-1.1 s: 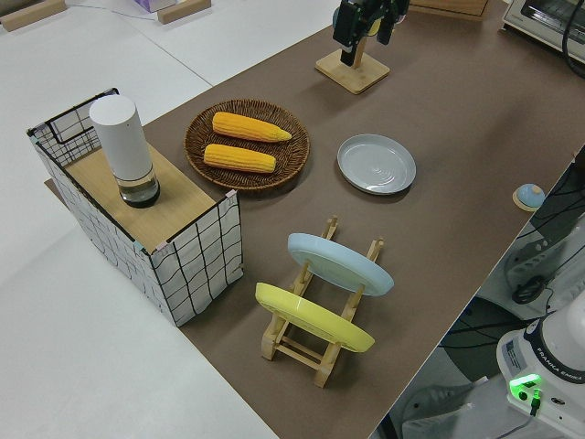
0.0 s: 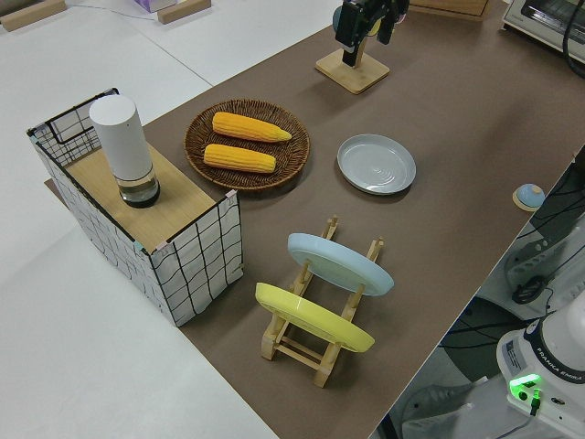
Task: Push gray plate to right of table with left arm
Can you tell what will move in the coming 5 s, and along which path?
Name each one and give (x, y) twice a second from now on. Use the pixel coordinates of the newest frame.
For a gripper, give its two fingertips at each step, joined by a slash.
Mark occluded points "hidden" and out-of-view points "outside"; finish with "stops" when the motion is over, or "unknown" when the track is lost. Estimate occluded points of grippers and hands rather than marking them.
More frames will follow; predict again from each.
gray plate: (377, 165) (377, 165) (377, 165) (377, 165) (377, 165) (377, 165) (377, 165) (382, 163) (387, 162) (397, 158) (427, 141)
robot's left gripper: (381, 41)/(349, 61) (386, 60)/(356, 81) (378, 89)/(350, 111) (375, 121)/(349, 143) (375, 154)/(351, 176) (371, 170)/(349, 192) (371, 179)/(349, 200) (364, 190)/(355, 198) (359, 190)/(358, 191) (374, 178)/(374, 178) (411, 160)/(411, 160)

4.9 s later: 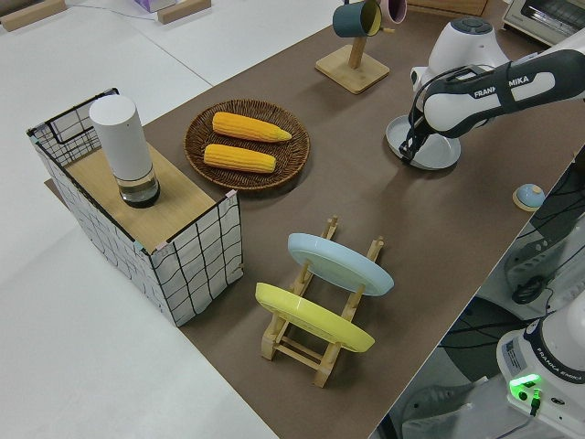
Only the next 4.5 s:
gray plate: (423, 143) (453, 131) (466, 119) (476, 107) (482, 100) stops
robot's left gripper: (406, 162)/(406, 162) (440, 151)/(439, 152) (462, 136)/(462, 137) (471, 124)/(471, 124) (473, 119)/(473, 120) (474, 110)/(468, 128) (466, 102)/(454, 121) (453, 92)/(435, 110) (426, 60)/(401, 79) (401, 48)/(371, 66)

